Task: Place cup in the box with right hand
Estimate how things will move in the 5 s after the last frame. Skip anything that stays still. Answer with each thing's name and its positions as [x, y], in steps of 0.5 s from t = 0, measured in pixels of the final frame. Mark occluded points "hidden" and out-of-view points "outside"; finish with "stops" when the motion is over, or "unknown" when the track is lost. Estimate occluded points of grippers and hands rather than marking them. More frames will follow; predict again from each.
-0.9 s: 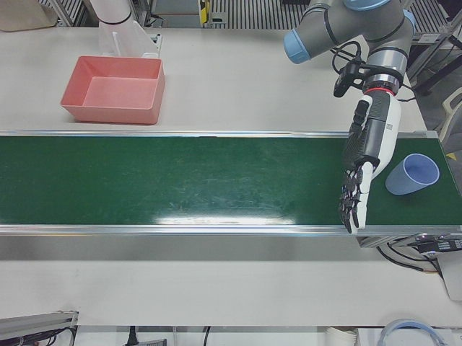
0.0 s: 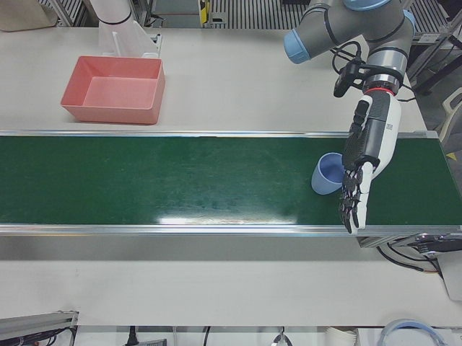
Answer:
blue plastic cup: [330, 174] [285, 173] [241, 173] [196, 172] [148, 172] [102, 172] [59, 172] [16, 172] hidden hidden hidden

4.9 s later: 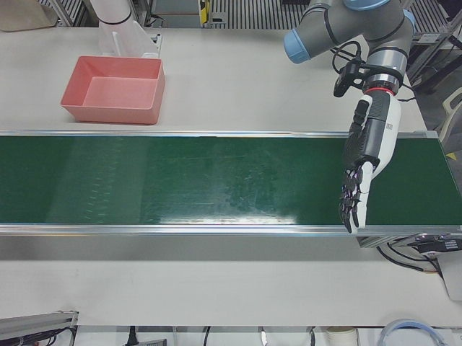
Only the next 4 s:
blue plastic cup: hidden hidden hidden hidden hidden hidden [91, 60] [99, 86] [93, 87]

